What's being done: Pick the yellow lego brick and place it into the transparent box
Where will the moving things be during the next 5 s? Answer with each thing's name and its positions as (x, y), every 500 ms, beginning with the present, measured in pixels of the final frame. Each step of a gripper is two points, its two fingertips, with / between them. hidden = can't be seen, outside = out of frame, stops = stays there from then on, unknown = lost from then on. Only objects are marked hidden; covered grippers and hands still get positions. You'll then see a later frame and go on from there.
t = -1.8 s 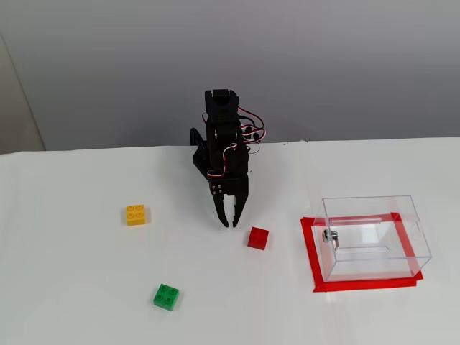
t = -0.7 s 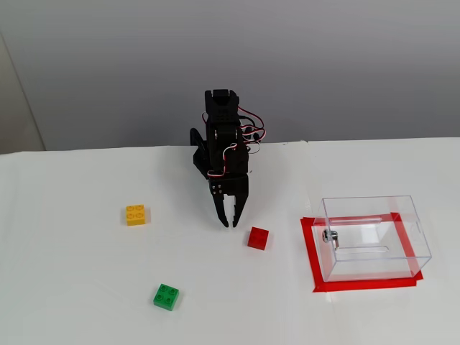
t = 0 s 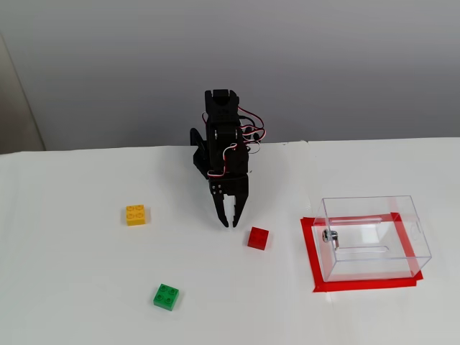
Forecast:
black robot gripper: (227, 226)/(234, 226) (227, 226)/(234, 226) (227, 226)/(234, 226) (227, 226)/(234, 226) (227, 222)/(234, 222) (218, 216)/(226, 217) (190, 206)/(197, 208) (160, 198)/(167, 206) (138, 194)/(144, 209) (115, 190)/(121, 211) (116, 197)/(122, 215)

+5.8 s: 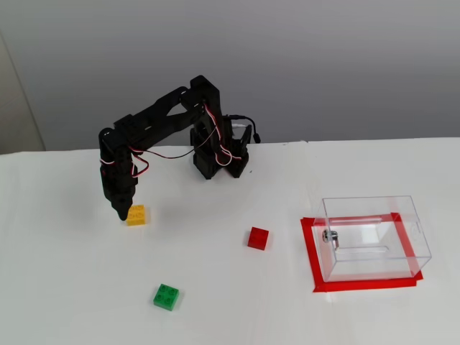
yellow lego brick: (135, 215) (135, 215) (135, 215) (135, 215) (136, 216) (137, 220) (135, 219) (128, 207) (139, 191) (174, 169) (236, 166)
black robot gripper: (117, 206)/(124, 220) (120, 210)/(127, 224) (122, 211)/(130, 226) (126, 212)/(132, 228) (129, 213)/(134, 229) (130, 215)/(134, 230) (127, 214)/(132, 229) (120, 199)/(128, 215) (128, 182)/(141, 196) (159, 163)/(182, 170) (219, 167)/(249, 163)

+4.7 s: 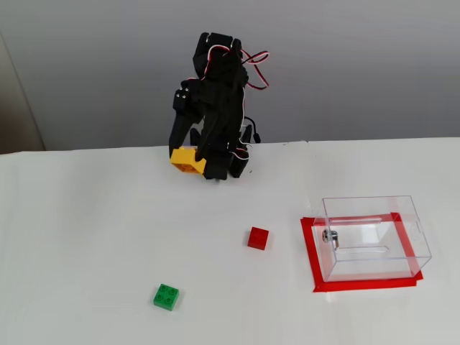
yellow lego brick: (188, 160) (264, 175) (313, 193) (345, 202) (372, 209) (373, 210) (377, 217) (375, 234) (378, 239) (382, 236) (382, 236)
black robot gripper: (172, 156)/(198, 160) (249, 180)/(277, 172) (300, 200)/(325, 188) (335, 210)/(355, 196) (363, 219)/(380, 203) (364, 220)/(381, 204) (368, 226)/(384, 210) (367, 233)/(387, 214) (369, 223)/(383, 210) (335, 208)/(343, 204) (274, 204)/(281, 203)

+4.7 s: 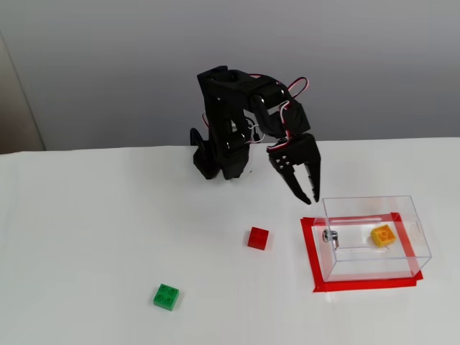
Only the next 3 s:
black robot gripper: (310, 203)/(317, 201) (249, 205)/(257, 204) (240, 213)/(247, 212) (231, 220)/(237, 220) (225, 225)/(231, 225) stops

